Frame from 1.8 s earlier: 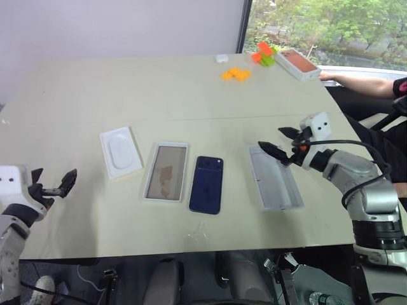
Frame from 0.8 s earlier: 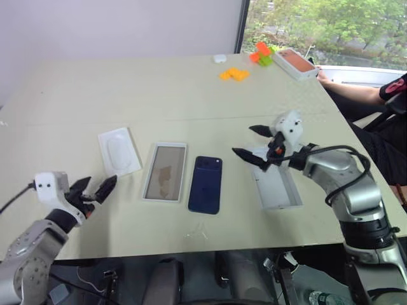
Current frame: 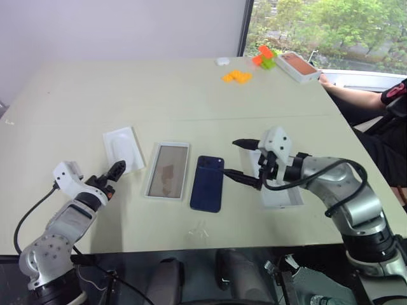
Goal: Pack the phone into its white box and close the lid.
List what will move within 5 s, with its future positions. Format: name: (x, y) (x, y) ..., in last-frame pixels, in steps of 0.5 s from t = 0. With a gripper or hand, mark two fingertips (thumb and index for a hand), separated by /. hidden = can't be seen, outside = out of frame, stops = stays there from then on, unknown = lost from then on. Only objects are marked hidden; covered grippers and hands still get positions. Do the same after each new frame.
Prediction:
white molded insert tray: (123, 150) (115, 144) (121, 141) (149, 152) (166, 165) (166, 169) (165, 171) (164, 171) stops
left gripper: (121, 165)/(125, 161) (114, 166)/(116, 163) (116, 170)/(118, 168) (136, 182)/(138, 180) (149, 191)/(151, 188) (150, 192)/(152, 189) (151, 197)/(153, 194) (135, 189)/(139, 187) (111, 171)/(117, 172) (107, 176)/(114, 179) (108, 180)/(114, 183)
right gripper: (220, 170)/(232, 142) (218, 172)/(230, 144) (217, 173)/(228, 146) (216, 173)/(227, 146) (216, 173)/(226, 146) (214, 173)/(225, 146) (213, 173)/(224, 146) (200, 169)/(208, 150) (179, 162)/(181, 156) (162, 172)/(163, 169) (161, 173)/(162, 171)
human hand: (322, 76)/(319, 72) (324, 74)/(320, 72) (357, 81)/(346, 82) outside outside outside outside outside outside outside outside

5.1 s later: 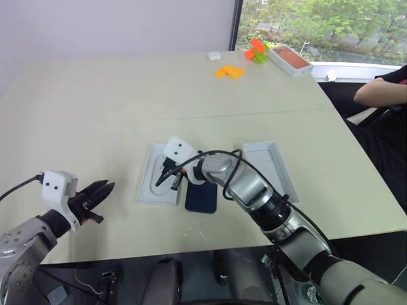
white molded insert tray: (161, 173) (161, 173) (161, 173) (161, 173) (161, 173) (161, 173) (162, 169) (171, 154) (174, 141) (177, 132) (167, 134)
white box base with brown interior: (161, 174) (161, 174) (161, 174) (161, 174) (161, 174) (161, 174) (162, 170) (171, 155) (174, 143) (177, 134) (167, 136)
left gripper: (108, 180)/(114, 183) (110, 179)/(116, 182) (115, 185)/(121, 187) (116, 192)/(123, 195) (114, 194)/(120, 196) (116, 204)/(122, 207) (119, 211)/(125, 215) (123, 195)/(128, 200) (130, 188)/(136, 192) (137, 186)/(142, 190) (141, 185)/(147, 189)
right gripper: (161, 173)/(162, 170) (160, 167)/(161, 165) (185, 169)/(186, 166) (193, 177)/(194, 173) (174, 197)/(176, 180) (160, 214)/(163, 195) (163, 199)/(164, 196) (171, 181)/(172, 178) (176, 168)/(177, 166) (178, 159)/(180, 157) (170, 161)/(171, 158)

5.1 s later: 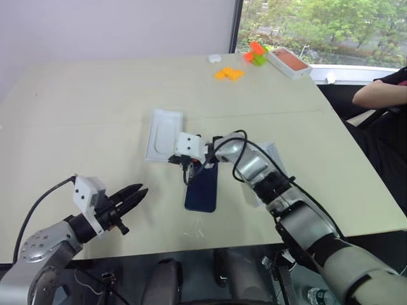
white molded insert tray: (165, 135) (167, 139) (165, 139) (167, 139) (168, 139) (168, 139) (169, 139) stops
white box base with brown interior: (165, 136) (167, 140) (165, 140) (167, 140) (168, 140) (168, 140) (169, 140) stops
dark blue phone: (202, 184) (200, 183) (199, 183) (196, 194) (193, 203) (193, 203) (189, 204) (179, 205) (179, 205) (171, 200) (168, 199)
left gripper: (142, 184)/(148, 189) (144, 184)/(150, 189) (146, 185)/(151, 189) (146, 185)/(151, 189) (144, 188)/(151, 192) (156, 199)/(159, 198) (165, 205)/(168, 203) (173, 206)/(176, 202) (174, 203)/(177, 199) (173, 202)/(176, 198) (167, 206)/(170, 202)
right gripper: (168, 161)/(169, 158) (190, 157)/(192, 154) (216, 149)/(218, 147) (210, 159)/(211, 156) (215, 165)/(216, 163) (215, 187)/(216, 185) (206, 199)/(207, 196) (193, 198)/(195, 196) (200, 205)/(201, 202) (188, 205)/(190, 203) (186, 204)/(187, 202)

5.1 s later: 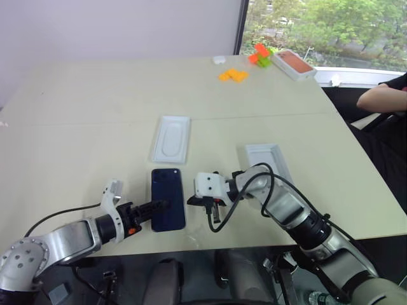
white molded insert tray: (172, 139) (172, 139) (172, 139) (173, 139) (173, 138) (177, 141) (195, 169) (198, 178) stops
white box base with brown interior: (172, 140) (172, 140) (172, 140) (173, 140) (173, 139) (177, 143) (195, 170) (198, 179) stops
dark blue phone: (168, 200) (168, 199) (161, 195) (145, 189) (130, 185) (121, 181) (124, 174) (155, 168) (187, 162) (196, 169) (198, 174)
left gripper: (166, 207)/(169, 203) (158, 209)/(159, 206) (149, 206)/(151, 203) (135, 200)/(137, 197) (123, 196)/(124, 193) (115, 192)/(117, 189) (119, 186)/(120, 183) (148, 179)/(150, 177) (180, 173)/(182, 171) (189, 177)/(191, 175) (191, 183)/(193, 180)
right gripper: (186, 203)/(188, 201) (189, 197)/(190, 195) (197, 179)/(198, 177) (190, 171)/(191, 167) (180, 167)/(182, 163) (178, 170)/(180, 166) (201, 198)/(202, 194) (207, 205)/(207, 191) (216, 196)/(216, 172) (220, 192)/(222, 169) (221, 192)/(222, 169)

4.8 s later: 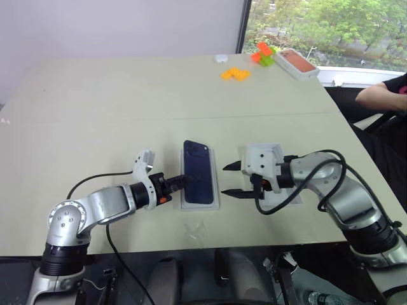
dark blue phone: (198, 173) (198, 176) (193, 174) (197, 178) (198, 179) (198, 179) (198, 179) (199, 179) stops
left gripper: (191, 181)/(193, 179) (191, 185)/(193, 182) (184, 183)/(186, 179) (188, 186)/(191, 181) (177, 190)/(181, 185) (166, 181)/(169, 180) (154, 173)/(157, 174) (166, 177)/(169, 179) (177, 183)/(180, 185) (163, 176)/(165, 178) (147, 177)/(149, 178)
right gripper: (221, 192)/(223, 169) (221, 192)/(222, 169) (221, 192)/(222, 169) (221, 193)/(222, 170) (219, 192)/(220, 171) (212, 185)/(213, 173) (205, 179)/(206, 174) (204, 175)/(206, 172) (209, 172)/(211, 170) (211, 170)/(212, 168) (218, 166)/(220, 164)
human hand: outside (372, 80)/(369, 97) (360, 79)/(358, 90) (322, 72)/(317, 71) (319, 82)/(315, 81) outside outside outside outside outside outside

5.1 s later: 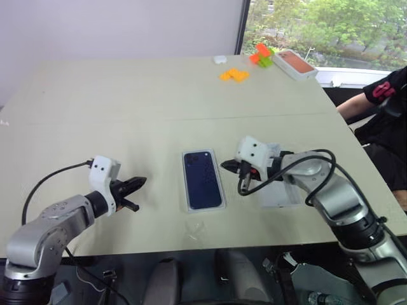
white molded insert tray: (203, 180) (203, 180) (210, 179) (217, 176) (219, 175) (218, 175) (216, 176) (216, 176) hidden hidden hidden
white box base with brown interior: (203, 180) (203, 180) (211, 179) (218, 177) stops
dark blue phone: (202, 180) (202, 180) (210, 179) (217, 176) stops
white box lid with blue phone picture: (273, 175) (273, 175) (273, 175) (273, 175) (273, 175) (271, 169) (204, 141) (181, 163) (190, 172) (204, 174) (205, 175)
left gripper: (144, 177)/(147, 179) (165, 181)/(168, 182) (189, 182)/(192, 184) (197, 179)/(199, 180) (188, 178)/(191, 180) (186, 184)/(189, 186) (163, 161)/(165, 163) (156, 157)/(158, 159) (173, 162)/(176, 164) (201, 168)/(203, 170) (167, 167)/(169, 169)
right gripper: (220, 165)/(221, 163) (238, 172)/(246, 156) (247, 175)/(258, 160) (250, 176)/(261, 163) (245, 174)/(259, 166) (247, 170)/(252, 166) (191, 133)/(194, 135) (170, 146)/(174, 150) (189, 145)/(196, 154) (227, 141)/(233, 146) (230, 152)/(234, 150)

